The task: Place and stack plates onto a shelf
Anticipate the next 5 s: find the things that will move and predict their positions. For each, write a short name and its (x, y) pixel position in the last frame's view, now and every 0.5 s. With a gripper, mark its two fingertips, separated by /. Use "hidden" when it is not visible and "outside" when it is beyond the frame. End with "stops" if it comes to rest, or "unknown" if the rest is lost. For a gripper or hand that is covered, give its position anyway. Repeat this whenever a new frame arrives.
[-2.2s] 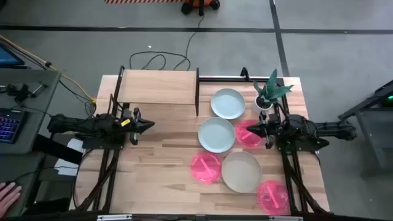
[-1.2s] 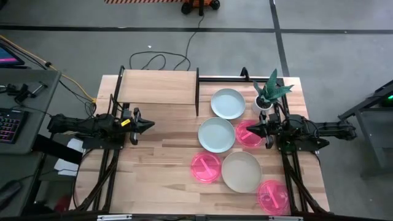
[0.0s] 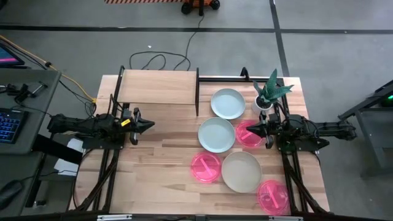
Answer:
robot's right gripper: (247, 129)/(247, 129) (247, 129)/(247, 129) (247, 129)/(247, 129) (247, 129)/(247, 129) (247, 129)/(247, 129) (247, 129)/(247, 129) (253, 119)/(253, 119) (236, 130)/(236, 130) (227, 130)/(227, 130) (230, 127)/(233, 124) (228, 131)/(232, 127)

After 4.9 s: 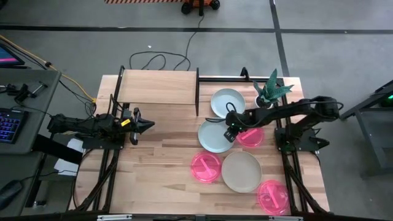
large light blue plate: (216, 134) (216, 139) (213, 143) (204, 139) (186, 108) (173, 83) (178, 83) (177, 84) (173, 86) stops
translucent pink plate: (206, 167) (204, 172) (203, 176) stops
robot's right gripper: (228, 131)/(232, 127) (229, 129)/(230, 128) (224, 131)/(224, 131) (210, 123)/(210, 123) (189, 70)/(189, 70) (189, 70)/(189, 70) (192, 72)/(192, 72) (191, 73)/(192, 72) (187, 74)/(190, 72) (179, 92)/(179, 91) (179, 91)/(179, 91)

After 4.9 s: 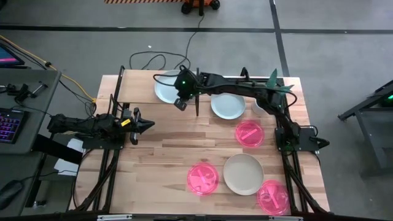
robot's right gripper: (178, 94)/(178, 94) (187, 90)/(187, 90) (188, 86)/(188, 86) (201, 91)/(201, 91) (221, 112)/(221, 112) (225, 117)/(225, 117) (225, 132)/(225, 131) (235, 134)/(241, 130) (234, 136)/(240, 133) (239, 133)/(240, 133) (232, 136)/(232, 136)

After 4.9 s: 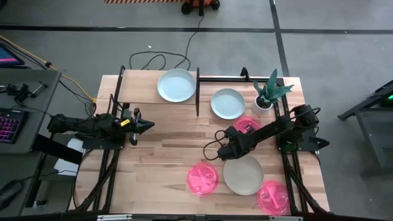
robot's right gripper: (235, 135)/(235, 135) (228, 137)/(228, 137) (232, 136)/(236, 134) (229, 129)/(235, 127) (228, 129)/(233, 127) (231, 128)/(236, 126) (232, 127)/(237, 126) (235, 127)/(235, 127) (232, 131)/(232, 131) (239, 135)/(239, 135) (253, 131)/(255, 130)

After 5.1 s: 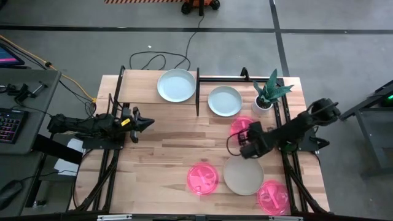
translucent pink plate: (244, 130) (239, 132) (236, 134) (239, 134) (242, 134) (241, 135) (234, 133) (217, 122) (200, 111) (171, 89) (147, 79)
robot's left gripper: (154, 121)/(154, 121) (154, 121)/(154, 121) (154, 122)/(154, 122) (154, 121)/(154, 121) (154, 121)/(154, 121) (154, 121)/(154, 121) (154, 121)/(154, 121) (152, 119)/(152, 119) (136, 123)/(136, 123) (128, 127)/(128, 127) (131, 129)/(131, 129)
robot's right gripper: (250, 130)/(251, 130) (230, 134)/(230, 133) (247, 131)/(247, 131) (248, 128)/(250, 128) (254, 129)/(260, 128) (249, 130)/(253, 130) (248, 131)/(248, 131) (238, 126)/(238, 126) (221, 107)/(221, 107) (181, 75)/(181, 75) (157, 67)/(157, 67)

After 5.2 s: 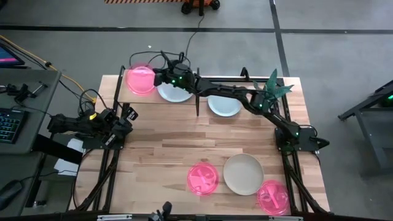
robot's left gripper: (131, 129)/(131, 129) (132, 128)/(132, 128) (133, 127)/(133, 127) (136, 129)/(136, 129) (141, 128)/(141, 128) (141, 127)/(141, 127) (143, 127)/(143, 127) stops
robot's right gripper: (154, 69)/(154, 69) (154, 69)/(154, 69) (153, 72)/(156, 72) (160, 72)/(163, 68) (203, 92)/(206, 87) (223, 119)/(226, 115) (221, 119)/(223, 115) (218, 116)/(220, 111) (214, 115)/(216, 110) (218, 115)/(220, 111) (219, 117)/(222, 113)

